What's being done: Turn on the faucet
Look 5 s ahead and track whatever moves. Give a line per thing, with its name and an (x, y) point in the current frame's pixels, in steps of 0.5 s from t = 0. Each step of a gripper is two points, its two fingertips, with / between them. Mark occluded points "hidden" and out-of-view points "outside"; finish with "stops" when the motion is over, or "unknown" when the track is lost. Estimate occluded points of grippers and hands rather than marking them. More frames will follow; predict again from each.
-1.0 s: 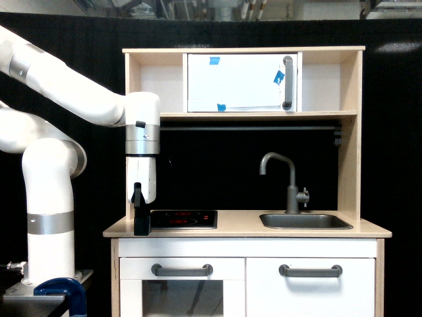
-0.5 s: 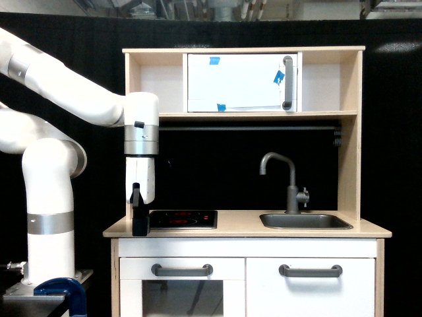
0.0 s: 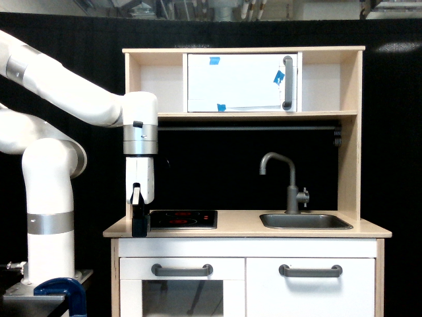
gripper: (143, 226)/(138, 232) (145, 222)/(153, 229) (156, 211)/(176, 217) (172, 197)/(200, 203) (185, 190)/(218, 196) (188, 188)/(221, 192) (187, 178)/(221, 180) (187, 173)/(220, 174) (192, 162)/(225, 163) (199, 155)/(230, 156) (206, 154)/(235, 155)

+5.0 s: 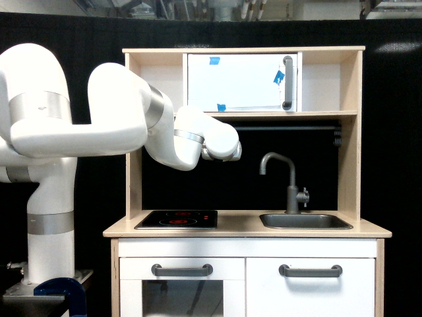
gray toy faucet: (285, 182) (285, 182) (285, 182) (285, 182) (286, 182) (289, 182) (294, 182) stops
gripper: (206, 154)/(235, 155) (212, 154)/(241, 155) (218, 157)/(246, 158) (223, 157)/(251, 157) (230, 160)/(257, 161) (236, 162)/(263, 163) (247, 163)/(275, 163) (256, 162)/(285, 163) (256, 162)/(285, 162) (244, 162)/(274, 163) (236, 167)/(269, 168)

